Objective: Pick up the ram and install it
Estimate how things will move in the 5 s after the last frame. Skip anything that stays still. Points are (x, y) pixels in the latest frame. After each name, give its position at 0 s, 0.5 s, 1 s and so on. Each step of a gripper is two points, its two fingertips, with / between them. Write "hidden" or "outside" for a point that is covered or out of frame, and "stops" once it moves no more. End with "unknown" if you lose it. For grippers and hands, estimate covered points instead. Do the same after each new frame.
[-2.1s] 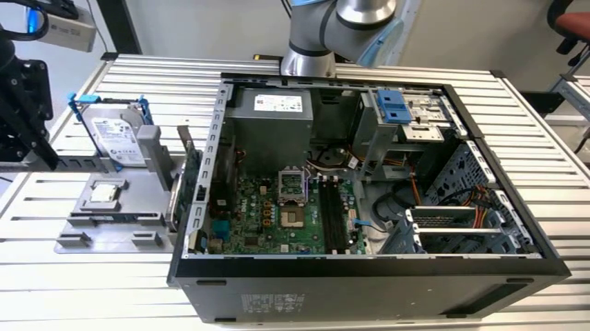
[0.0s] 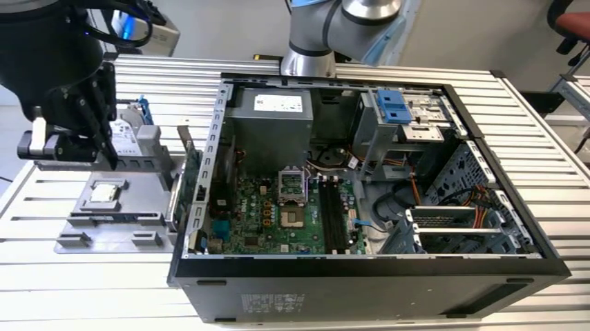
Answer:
RAM stick: (102, 164) (108, 163) (114, 162) (119, 161) (121, 161) (125, 161) (130, 162) (144, 163) (155, 163) (164, 163) (174, 163)
gripper: (108, 163)/(108, 163) (111, 160)/(111, 160) (125, 160)/(125, 160) (127, 160)/(127, 160) (130, 160)/(130, 160) (132, 160)/(132, 160) (140, 161)/(140, 161) (153, 161)/(153, 161) (167, 162)/(167, 162) (169, 162)/(169, 162) (181, 162)/(181, 162)

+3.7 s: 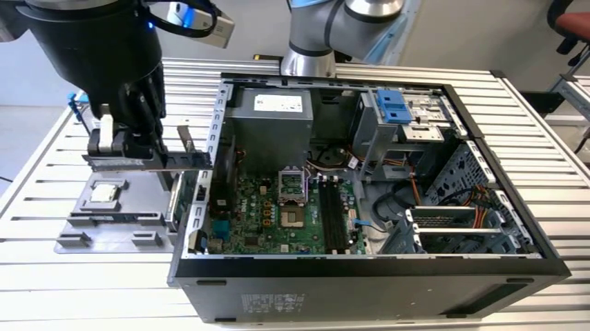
RAM stick: (149, 163) (159, 163) (168, 163) (178, 163) (187, 164) (200, 164) (213, 164) (226, 164) (240, 164) (249, 163) (258, 163)
gripper: (160, 161)/(160, 161) (168, 162)/(168, 162) (172, 162)/(172, 162) (186, 162)/(186, 162) (199, 162)/(199, 162) (210, 162)/(210, 162) (223, 162)/(223, 162) (236, 163)/(236, 163) (249, 163)/(249, 163) (260, 163)/(260, 163) (269, 163)/(269, 163)

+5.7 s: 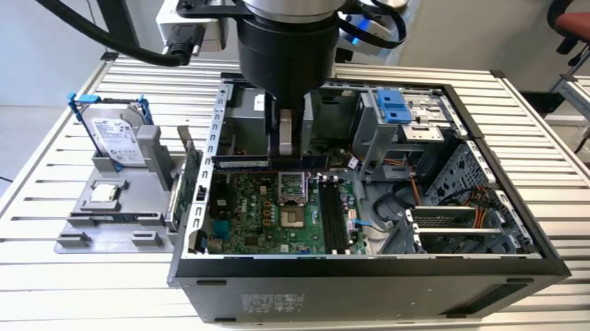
RAM stick: (270, 163) (282, 163) (292, 163) (307, 163) (323, 164) (343, 164) (362, 164) (376, 163) (373, 158) (371, 152) (369, 147)
gripper: (281, 164)/(281, 164) (293, 164)/(293, 164) (302, 164)/(302, 164) (313, 164)/(313, 164) (332, 164)/(332, 164) (350, 165)/(350, 165) (369, 165)/(369, 165) (379, 165)/(379, 165) (378, 160)/(378, 160) (376, 154)/(376, 154) (374, 149)/(374, 149)

